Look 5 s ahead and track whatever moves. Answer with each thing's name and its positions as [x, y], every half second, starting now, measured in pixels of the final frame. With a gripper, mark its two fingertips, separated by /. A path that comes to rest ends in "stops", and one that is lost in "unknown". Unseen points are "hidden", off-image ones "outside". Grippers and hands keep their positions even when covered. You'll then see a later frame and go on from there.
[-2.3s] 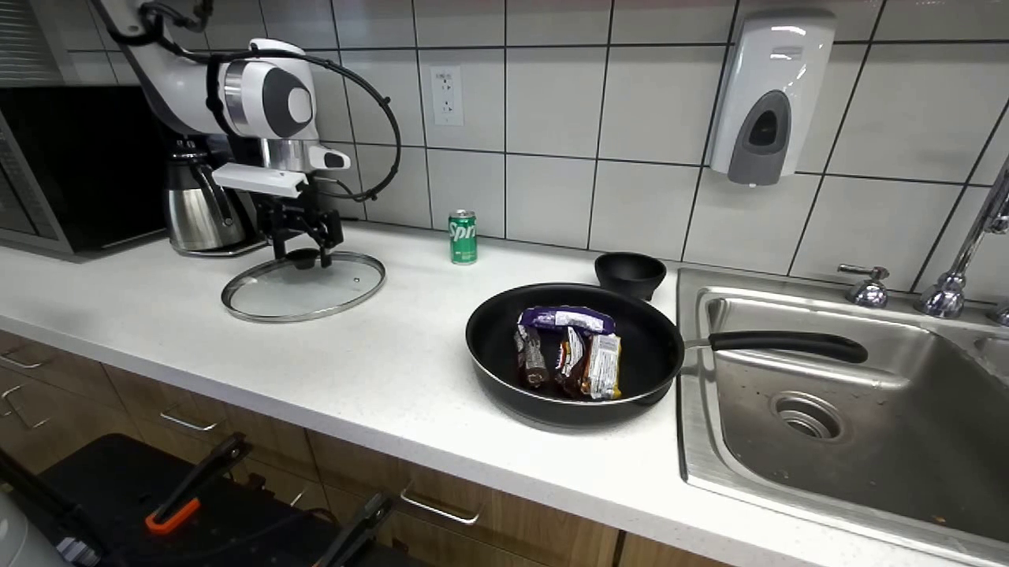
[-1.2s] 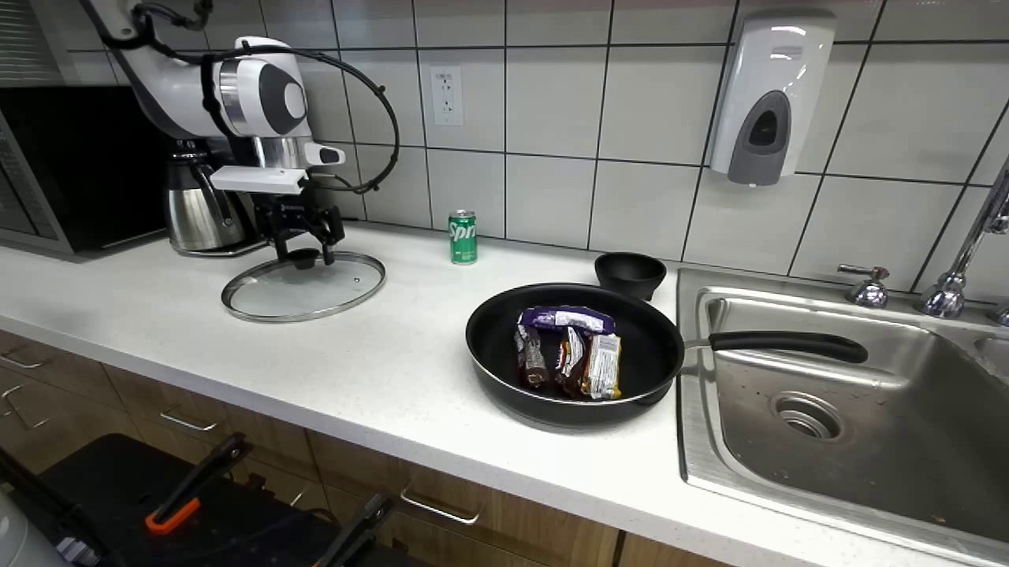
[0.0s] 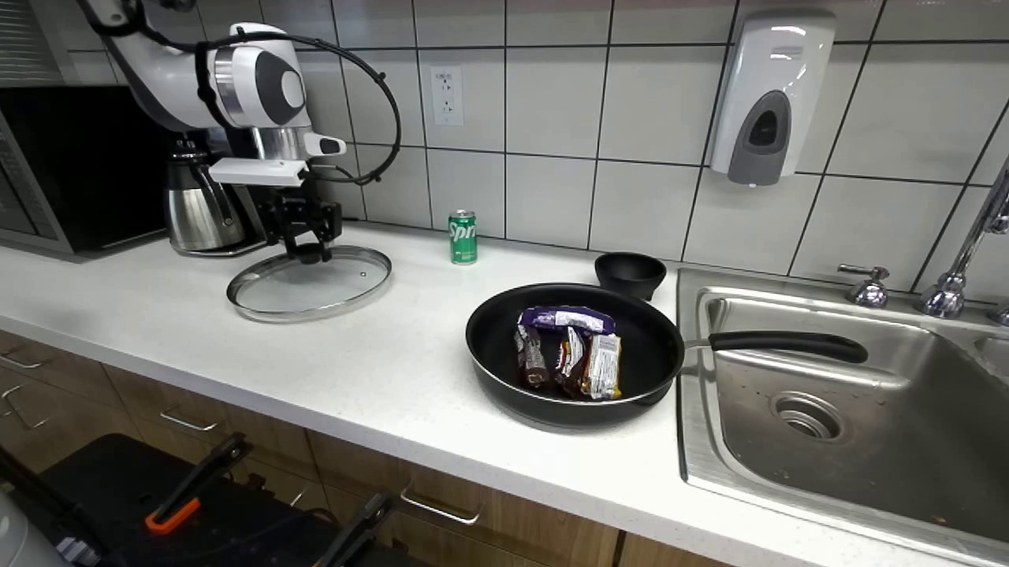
glass lid with black knob: [309, 280] [319, 277] [330, 274] [355, 276] [388, 283] [422, 293] [462, 294] [497, 304] [528, 311] [552, 313] [567, 318]
gripper: [326, 259]/[296, 258] [329, 252]/[298, 251] [345, 252]/[316, 249] [371, 253]/[342, 248] [403, 260]/[374, 254] [436, 269]/[406, 261] [476, 269]/[443, 260] [514, 282]/[479, 269] [546, 287]/[510, 269] [574, 287]/[537, 266] [587, 296]/[551, 274]

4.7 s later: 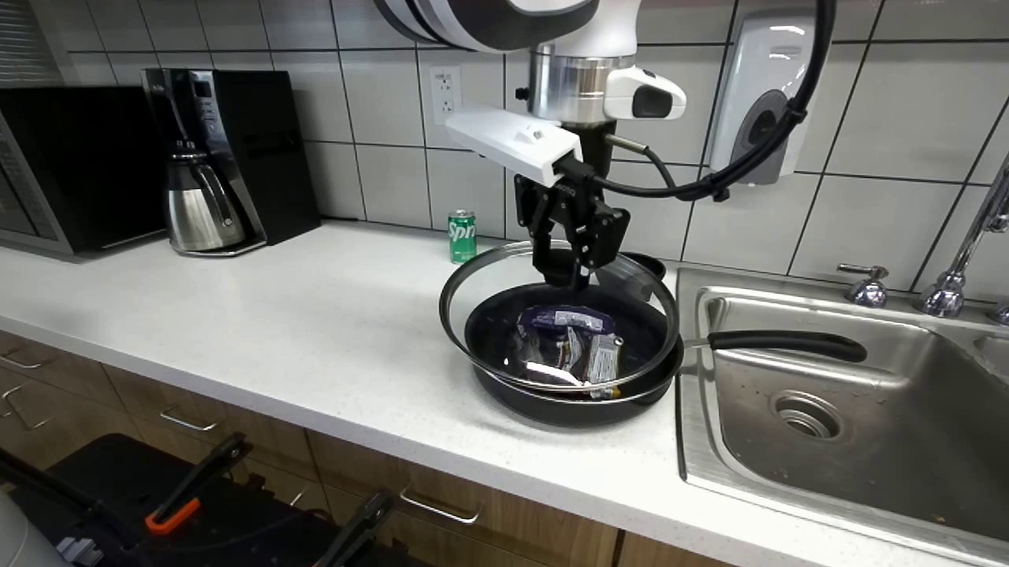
glass lid with black knob: [560, 313] [570, 321] [571, 324] [572, 327] [572, 328] [574, 328] [575, 329] [575, 332] stops
gripper: [579, 289]/[543, 268] [591, 300]/[556, 278] [598, 300]/[564, 280] [591, 307]/[558, 287] [591, 309]/[557, 289] [593, 307]/[557, 289] [595, 308]/[559, 291] [595, 312]/[559, 294] [612, 299]/[558, 274] [588, 274]/[534, 253] [533, 266]/[477, 250]

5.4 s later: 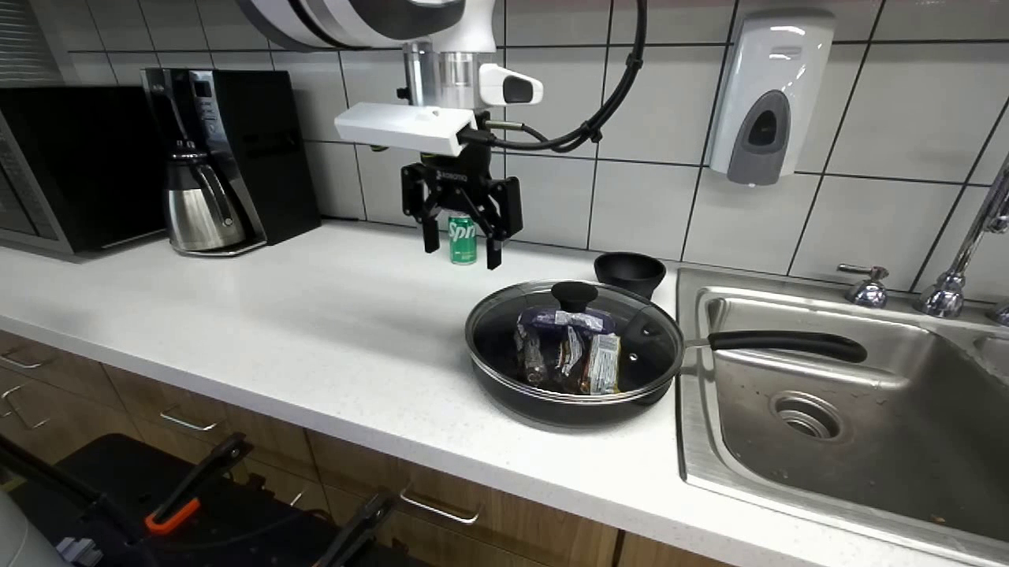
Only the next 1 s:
gripper: [494, 265]/[435, 253] [465, 261]/[403, 249] [464, 261]/[403, 249]

